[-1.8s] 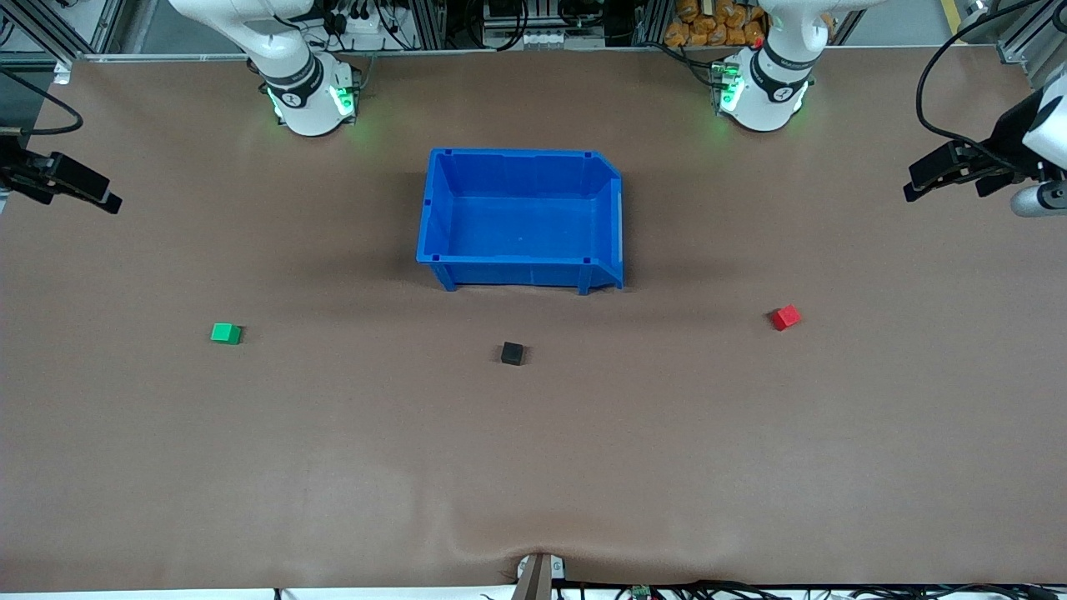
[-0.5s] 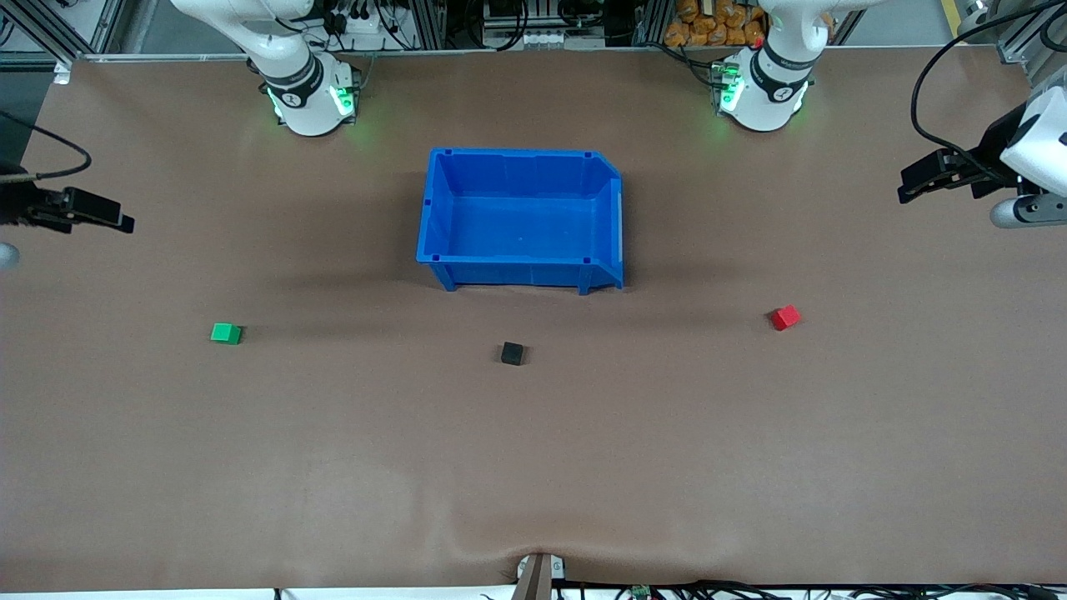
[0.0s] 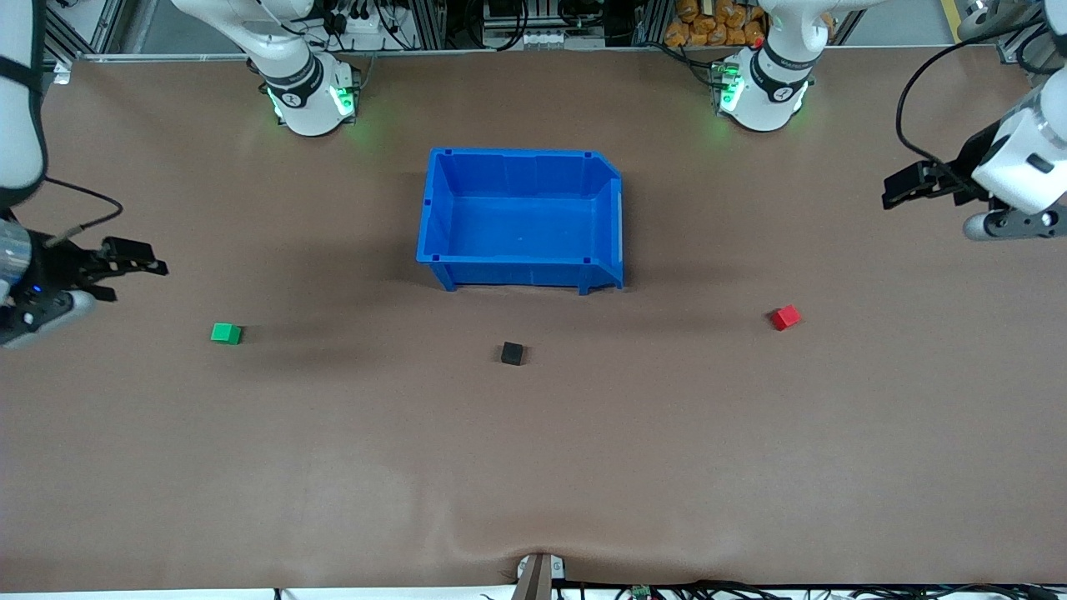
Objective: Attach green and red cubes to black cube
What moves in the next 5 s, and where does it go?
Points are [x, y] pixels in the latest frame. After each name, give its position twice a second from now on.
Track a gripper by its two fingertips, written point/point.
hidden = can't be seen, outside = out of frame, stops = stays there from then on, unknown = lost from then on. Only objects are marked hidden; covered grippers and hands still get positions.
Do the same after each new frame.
green cube: [225, 333] [225, 333] [225, 333] [225, 333] [225, 333] [225, 333] [225, 333] [234, 340] [252, 354] [272, 366] [351, 355]
red cube: [785, 317] [785, 317] [785, 317] [785, 317] [785, 317] [785, 317] [786, 317] [779, 323] [764, 336] [748, 349] [689, 361]
robot's left gripper: [892, 207]/[959, 202] [850, 258]/[909, 254] [813, 297]/[863, 294] [785, 316]/[830, 310] [771, 324]/[813, 316] [774, 325]/[809, 317] [781, 326]/[807, 317] [787, 328]/[802, 321] [778, 344]/[792, 334] [750, 360]/[763, 348] [702, 378]/[712, 362]
robot's right gripper: [116, 294]/[164, 269] [151, 320]/[186, 290] [176, 327]/[203, 290] [204, 345]/[222, 304] [219, 356]/[232, 314] [213, 363]/[225, 321] [220, 365]/[226, 323] [221, 357]/[225, 328] [219, 363]/[221, 344] [272, 376]/[275, 357] [352, 365]/[354, 346]

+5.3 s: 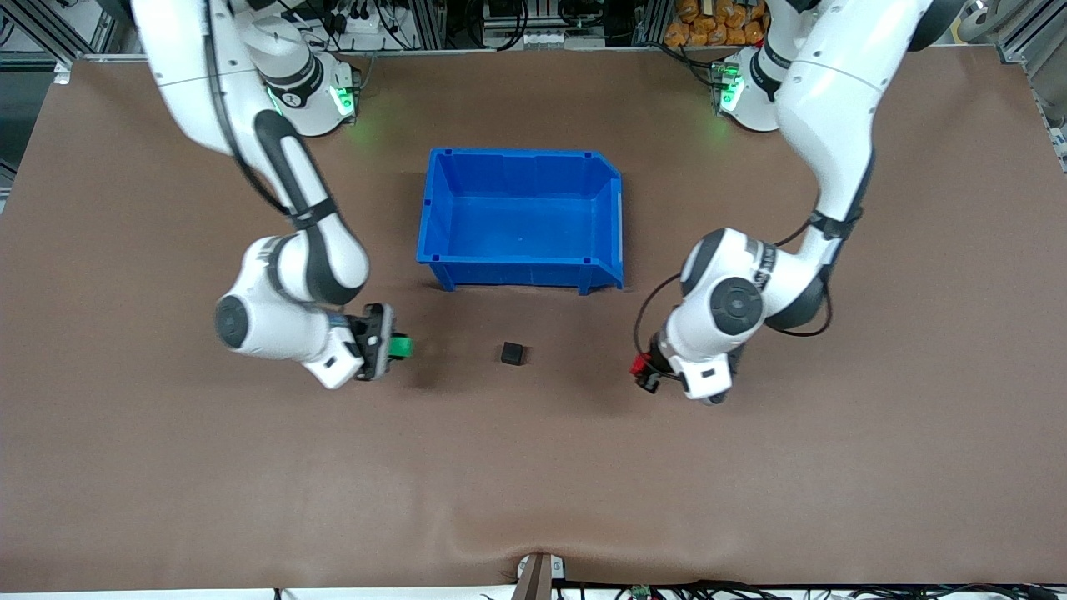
green cube: [398, 347] [469, 327] [477, 333] [484, 340] [491, 346] stops
red cube: [642, 365] [584, 363] [573, 367] [563, 370] [552, 373] [543, 366] [535, 359] [529, 353] stops
robot's left gripper: [647, 376]/[655, 359] [586, 371]/[589, 353] [560, 378]/[562, 360] [554, 381]/[557, 363] [555, 383]/[557, 365] [551, 379]/[551, 361] [537, 365]/[537, 347] [530, 359]/[530, 342] [535, 361]/[535, 339] [579, 373]/[594, 327] [738, 317]/[775, 270]
robot's right gripper: [397, 356]/[399, 337] [468, 334]/[472, 316] [484, 344]/[488, 326] [491, 355]/[496, 337] [488, 363]/[496, 329] [477, 372]/[488, 327] [390, 383]/[405, 335] [282, 373]/[306, 325] [200, 353]/[237, 309] [148, 321]/[192, 283] [147, 258]/[198, 234]

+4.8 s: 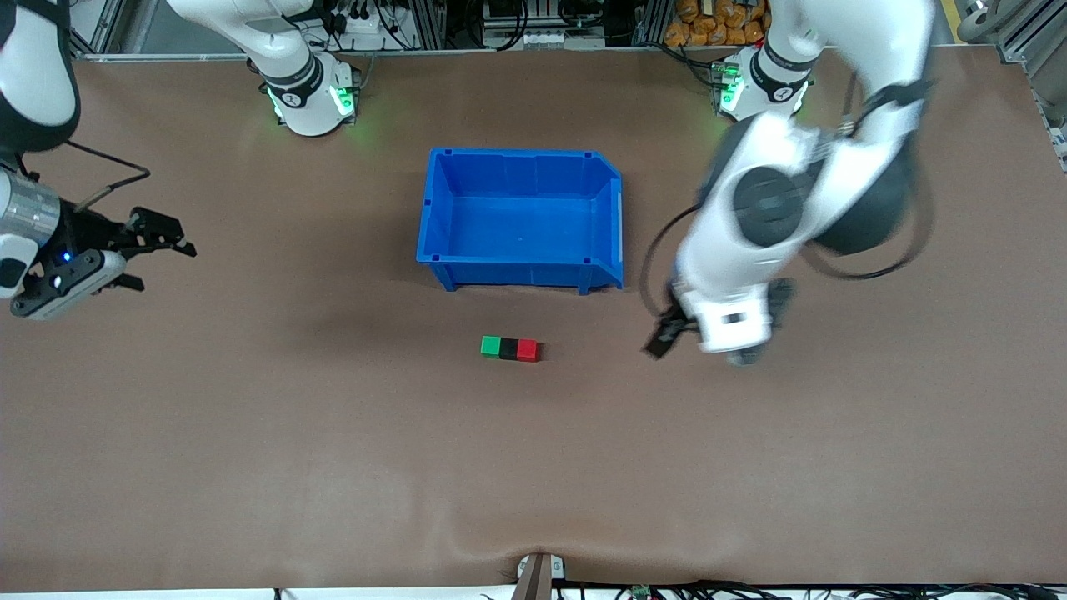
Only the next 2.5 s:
robot's left gripper: [655, 345]/[683, 298] [812, 278]/[860, 237] [918, 220]/[980, 196] [919, 200]/[988, 184] [906, 195]/[975, 186] [932, 205]/[1004, 194]
robot's right gripper: [144, 284]/[192, 253] [110, 231]/[170, 213] [69, 213]/[136, 198] [60, 208]/[128, 202] [55, 203]/[120, 207] [47, 202]/[112, 207]

